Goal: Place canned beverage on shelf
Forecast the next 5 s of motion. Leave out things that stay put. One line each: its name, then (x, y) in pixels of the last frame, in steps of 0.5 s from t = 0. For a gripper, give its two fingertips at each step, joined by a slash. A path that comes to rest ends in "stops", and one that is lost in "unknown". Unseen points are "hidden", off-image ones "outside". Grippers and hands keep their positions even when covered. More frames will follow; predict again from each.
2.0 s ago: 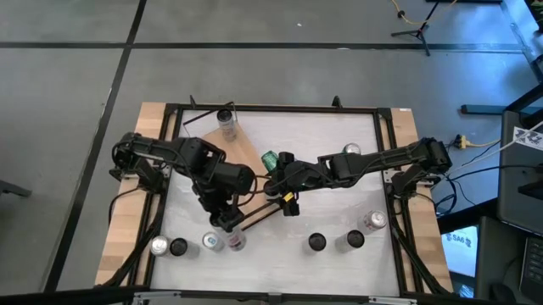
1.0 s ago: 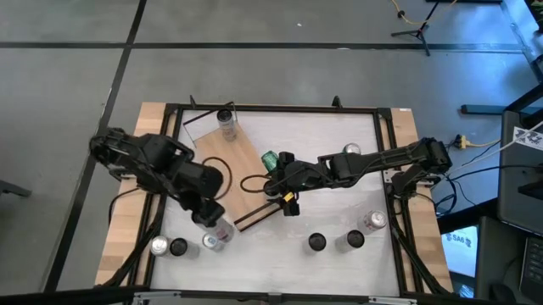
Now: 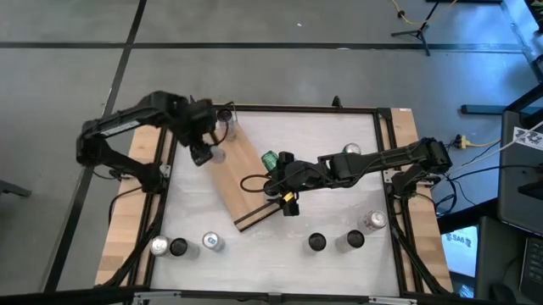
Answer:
clear bottle with black cap: (213, 150) (211, 131) (210, 131) (210, 131) (210, 131) (210, 131) (210, 131) (210, 131) (210, 131) (210, 131) hidden
robot's left gripper: (201, 143)/(207, 154) (204, 130)/(208, 141) (203, 126)/(206, 138) (204, 125)/(206, 137) (205, 124)/(208, 136) (208, 120)/(211, 136) (207, 117)/(211, 133) (211, 112)/(215, 128) (218, 101)/(224, 118) (228, 116)/(234, 134) (246, 131)/(251, 151)
robot's right gripper: (267, 199)/(266, 176) (266, 199)/(265, 175) (266, 198)/(265, 175) (266, 198)/(265, 175) (266, 198)/(265, 175) (266, 198)/(265, 175) (266, 198)/(265, 175) (267, 197)/(267, 174) (279, 194)/(278, 170) (304, 192)/(304, 169) (324, 222)/(321, 198)

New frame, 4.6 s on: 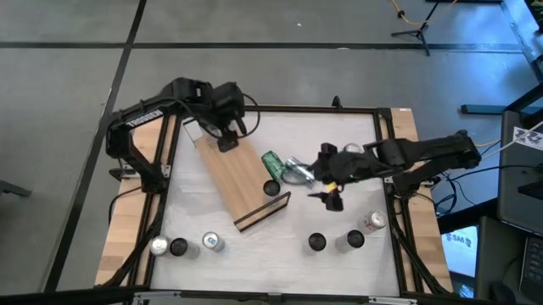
clear bottle with black cap: (314, 244) (314, 244) (314, 244) (314, 244) (314, 244) (314, 244) (314, 244) (313, 237) (314, 207) (302, 168) (290, 164)
robot's left gripper: (231, 120)/(237, 138) (249, 133)/(253, 153) (253, 142)/(255, 163) (253, 148)/(254, 170) (253, 149)/(255, 170) (253, 149)/(255, 170) (253, 149)/(255, 170) (250, 149)/(251, 170) (241, 147)/(242, 168) stops
robot's right gripper: (309, 198)/(308, 174) (327, 229)/(323, 205) (326, 251)/(320, 226) (319, 254)/(314, 230) (318, 253)/(314, 230) (316, 253)/(312, 230) (315, 249)/(312, 233) (315, 246)/(311, 229) (319, 215)/(313, 198) (310, 167)/(305, 152) (294, 158)/(288, 143)

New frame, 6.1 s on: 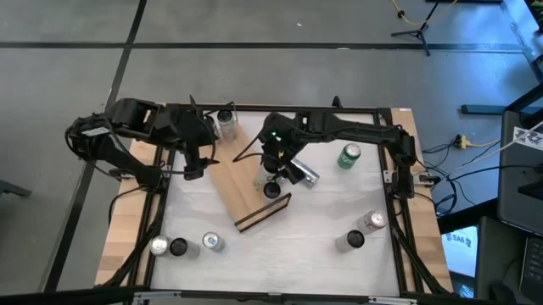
robot's left gripper: (218, 140)/(219, 161) (223, 149)/(225, 168) (240, 160)/(242, 178) (245, 164)/(247, 181) (248, 165)/(250, 183) stops
robot's right gripper: (272, 181)/(263, 168) (270, 183)/(261, 171) (269, 183)/(260, 171) (267, 183)/(259, 170) (267, 182)/(258, 170) (267, 184)/(256, 168) (267, 184)/(255, 166) (269, 175)/(259, 155) (267, 174)/(262, 153) (260, 174)/(263, 154) (259, 176)/(262, 156)

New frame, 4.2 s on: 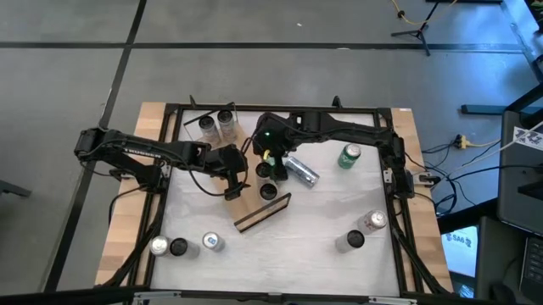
robot's right gripper: (262, 173)/(260, 152) (260, 173)/(263, 154) (258, 179)/(262, 158) (259, 180)/(263, 160) (260, 183)/(264, 163) (260, 183)/(263, 163) (260, 180)/(263, 166) (258, 183)/(259, 168) stops

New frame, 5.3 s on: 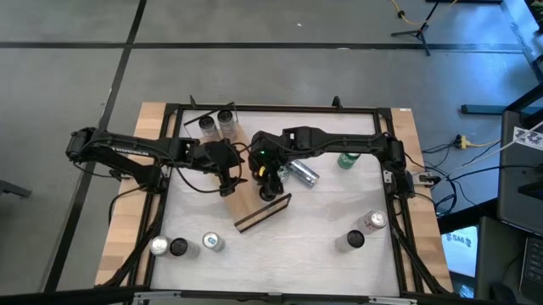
robot's left gripper: (245, 162)/(247, 180) (245, 162)/(247, 180) (245, 162)/(247, 180) (246, 164)/(247, 182) (221, 176)/(226, 195) (186, 217)/(197, 231) (171, 238)/(183, 253) (175, 241)/(187, 257) (179, 241)/(191, 257) (181, 243)/(190, 255) (179, 240)/(187, 252)
robot's right gripper: (258, 186)/(256, 170) (256, 187)/(254, 168) (257, 186)/(254, 166) (265, 182)/(262, 162) (282, 188)/(279, 167) (291, 188)/(289, 167) (299, 205)/(298, 184) (295, 209)/(295, 189) stops

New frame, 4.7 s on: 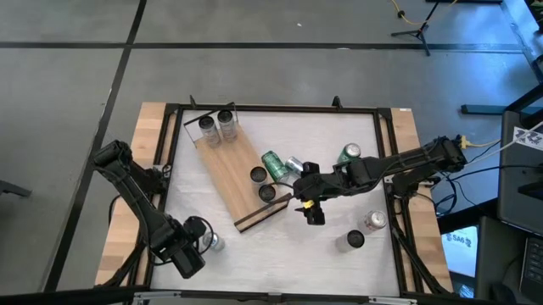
clear bottle with black cap: hidden (187, 239) (200, 218) (216, 198) (225, 196) (234, 199) (241, 202) stops
robot's left gripper: (181, 243)/(190, 255) (176, 232)/(185, 243) (188, 203)/(196, 213) (204, 184)/(211, 194) (219, 173)/(225, 183) (225, 181)/(231, 193) (229, 190)/(235, 202) (231, 190)/(238, 203) stops

